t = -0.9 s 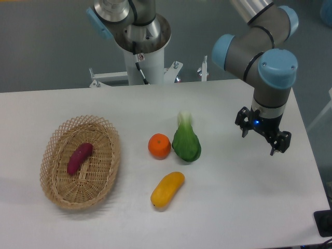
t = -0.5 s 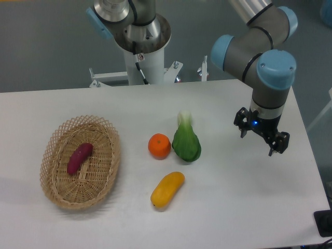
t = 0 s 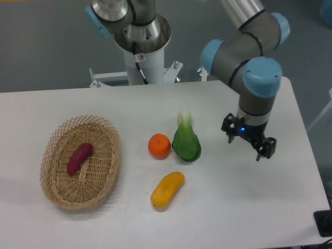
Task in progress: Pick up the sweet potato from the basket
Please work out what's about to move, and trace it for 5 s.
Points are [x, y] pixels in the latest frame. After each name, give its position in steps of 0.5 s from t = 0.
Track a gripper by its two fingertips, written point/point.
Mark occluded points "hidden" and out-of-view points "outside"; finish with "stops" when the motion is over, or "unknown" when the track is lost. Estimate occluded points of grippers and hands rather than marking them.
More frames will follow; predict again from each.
purple sweet potato: [79, 158] [79, 158] [79, 158] [79, 158] [79, 158] [79, 158] [79, 158] [79, 158] [97, 162] [152, 159] [197, 155]
gripper: [259, 158]/[233, 141] [218, 166]/[194, 149] [158, 166]/[134, 149] [104, 166]/[79, 153] [95, 158]/[70, 148] [91, 159]/[66, 151] [87, 161]/[71, 157] [78, 161]/[76, 160] [98, 162]/[95, 161] [143, 161]/[140, 161] [207, 151]/[203, 151]

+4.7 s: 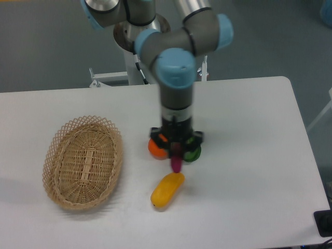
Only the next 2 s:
purple sweet potato: [176, 157] [213, 153] [248, 149] [277, 142] [287, 136]
gripper: [178, 156]/[175, 156] [221, 150]/[217, 149] [248, 148]/[244, 148] [278, 145]/[274, 144] [290, 134]/[286, 132]

